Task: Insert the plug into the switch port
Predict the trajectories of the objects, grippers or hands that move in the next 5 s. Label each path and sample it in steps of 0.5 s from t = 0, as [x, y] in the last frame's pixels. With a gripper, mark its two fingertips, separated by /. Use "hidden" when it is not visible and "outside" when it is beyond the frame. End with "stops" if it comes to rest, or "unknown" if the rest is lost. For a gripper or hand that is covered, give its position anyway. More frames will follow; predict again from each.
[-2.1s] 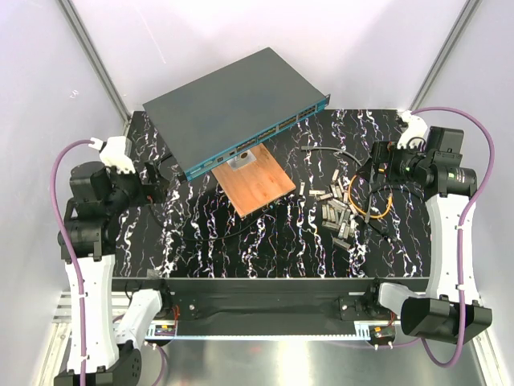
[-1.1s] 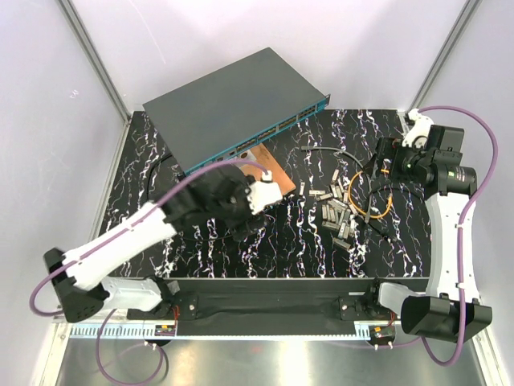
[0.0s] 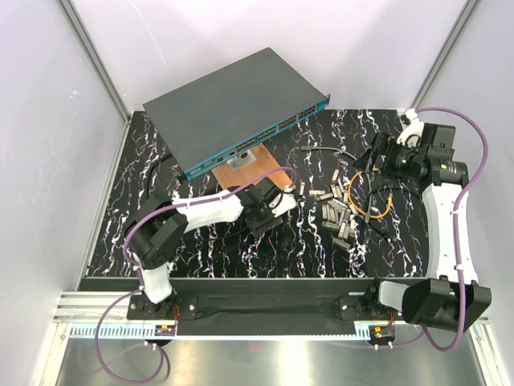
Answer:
long black cable: [199, 213] [199, 213] [203, 213] [218, 206] [221, 205] [226, 206] [227, 207] [228, 208] [230, 210] [236, 217] [233, 222]
robot's left gripper: [252, 215]/[260, 230] [257, 222]/[260, 228] [264, 229]/[264, 229] [279, 191]/[279, 191] [281, 181]/[281, 181] [290, 179]/[290, 179] [291, 178]/[291, 178] [293, 177]/[293, 177] [287, 176]/[302, 183] [208, 135]/[230, 145] [174, 141]/[199, 146]
robot's right gripper: [354, 165]/[377, 171] [350, 165]/[370, 171] [350, 162]/[368, 170] [357, 154]/[368, 162] [323, 159]/[330, 164] [305, 153]/[312, 157] [299, 149]/[305, 153] [296, 152]/[300, 154] [299, 158]/[299, 158] [291, 173]/[291, 173] [265, 177]/[265, 177]

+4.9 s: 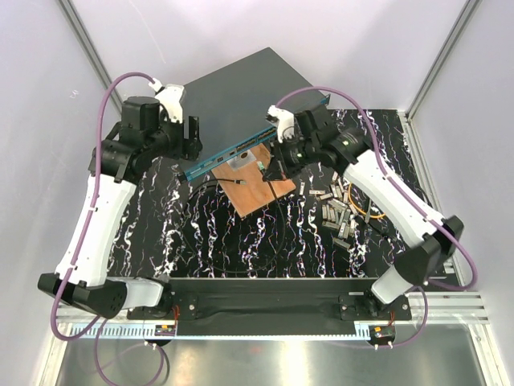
long black cable: [234, 222] [231, 220] [231, 218] [231, 217] [238, 220] [244, 219] [247, 219] [247, 222] [241, 224] [237, 223] [236, 222]
robot's left gripper: [176, 141]/[201, 146] [185, 146]/[208, 152] [232, 159]/[242, 162] [248, 167]/[249, 166] [252, 163]/[253, 162] [252, 161]/[252, 160] [251, 162]/[252, 159] [194, 112]/[206, 110] [174, 139]/[190, 137] [174, 143]/[191, 140] [163, 156]/[182, 147]
robot's right gripper: [266, 178]/[266, 178] [259, 170]/[259, 170] [253, 173]/[253, 173] [250, 174]/[250, 174] [257, 169]/[261, 162] [253, 180]/[258, 170] [257, 171]/[257, 171] [254, 183]/[254, 183] [247, 174]/[247, 174] [245, 167]/[245, 167] [244, 168]/[244, 168]

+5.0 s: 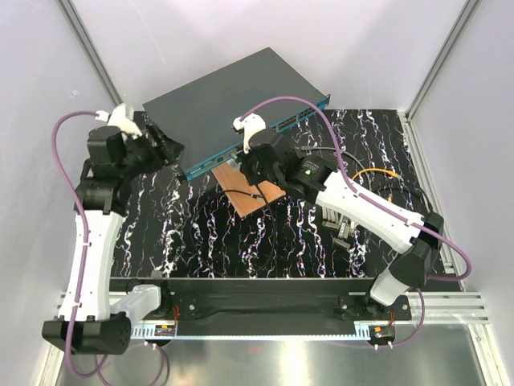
robot's left gripper: [164, 154]/[183, 146] [182, 164]/[193, 149] [184, 163]/[191, 151] [185, 163]/[192, 151] [185, 163]/[192, 151] [185, 163]/[192, 151] [185, 163]/[192, 151] [186, 163]/[193, 151] [186, 163]/[193, 151] [183, 163]/[190, 150] [161, 163]/[171, 144]
robot's right gripper: [244, 168]/[244, 168] [246, 166]/[246, 166] [247, 165]/[247, 165] [248, 164]/[248, 164] [247, 164]/[247, 164] [247, 163]/[247, 163] [243, 163]/[243, 163] [243, 163]/[243, 163] [239, 163]/[243, 160] [240, 174]/[262, 158] [296, 168]/[324, 154]

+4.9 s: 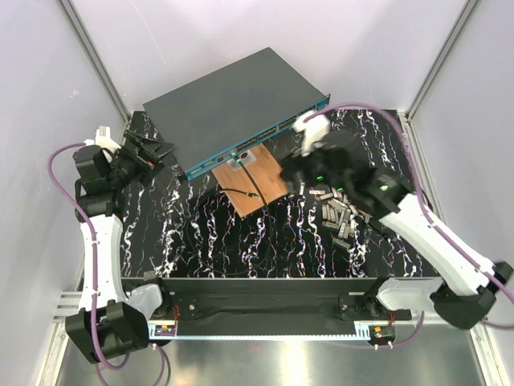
grey cable: [356, 174] [356, 174] [356, 174] [356, 174] [358, 170] [370, 142] [380, 114] [383, 115] [384, 141] [400, 89] [363, 149]
orange cable: [371, 192] [371, 192] [371, 192] [371, 192] [372, 192] [378, 176] [382, 161] [382, 160] [384, 169] [384, 188] [384, 190]
short black cable: [390, 207] [390, 207] [390, 207] [390, 207] [390, 206] [389, 198] [385, 188] [378, 184] [371, 182] stops
robot's left gripper: [163, 164]/[173, 145] [129, 124]/[154, 122] [148, 128]/[170, 135] [152, 129]/[173, 135] [152, 129]/[172, 134] [148, 128]/[170, 131] [146, 126]/[169, 132] [145, 125]/[170, 132] [145, 125]/[170, 132] [149, 118]/[173, 130] [199, 120]/[215, 155]
robot's right gripper: [281, 174]/[308, 157] [380, 159]/[404, 162] [346, 146]/[362, 141] [337, 158]/[348, 150] [346, 153]/[346, 153] [370, 123]/[370, 123] [388, 88]/[388, 88] [397, 78]/[397, 78] [390, 126]/[390, 126] [419, 64]/[419, 64] [368, 119]/[368, 119]

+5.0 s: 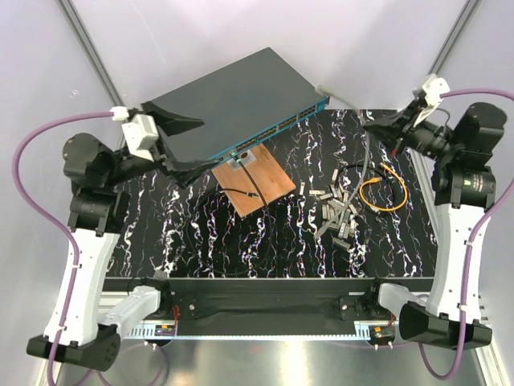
grey cable: [360, 154] [338, 183] [341, 176] [338, 180] [339, 180] [332, 177] [330, 194] [330, 204] [327, 204] [328, 201] [327, 195]
robot's left gripper: [204, 121]/[219, 157] [252, 128]/[263, 149] [277, 158]/[280, 169] [288, 174]/[291, 184] [294, 188]/[296, 192] [287, 178]/[287, 180] [283, 181]/[283, 184] [287, 187]/[287, 189] [287, 186]/[287, 188] [287, 186]/[287, 188] [274, 156]/[282, 186]
robot's right gripper: [365, 124]/[365, 124] [351, 152]/[351, 152] [357, 156]/[357, 156] [356, 160]/[356, 160] [356, 160]/[356, 160] [348, 193]/[362, 159] [338, 181]/[346, 152] [312, 198]/[313, 182] [300, 192]/[301, 184] [299, 187]/[299, 183] [302, 174]/[302, 174]

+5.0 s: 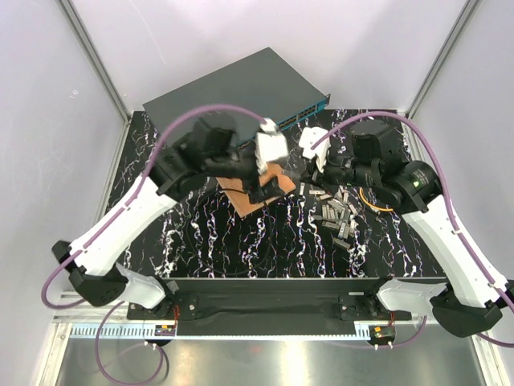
grey cable: [327, 196] [335, 171] [340, 174] [338, 170] [332, 160] [332, 158] [332, 160] [331, 157] stops
robot's left gripper: [278, 161]/[284, 191] [184, 132]/[205, 126] [169, 158]/[175, 140] [179, 152]/[179, 135] [182, 149]/[181, 139] stops
robot's right gripper: [301, 177]/[301, 177] [319, 138]/[319, 138] [327, 146]/[327, 146] [321, 141]/[321, 141] [315, 127]/[315, 127] [317, 124]/[317, 124] [317, 130]/[317, 130] [314, 126]/[314, 126] stops

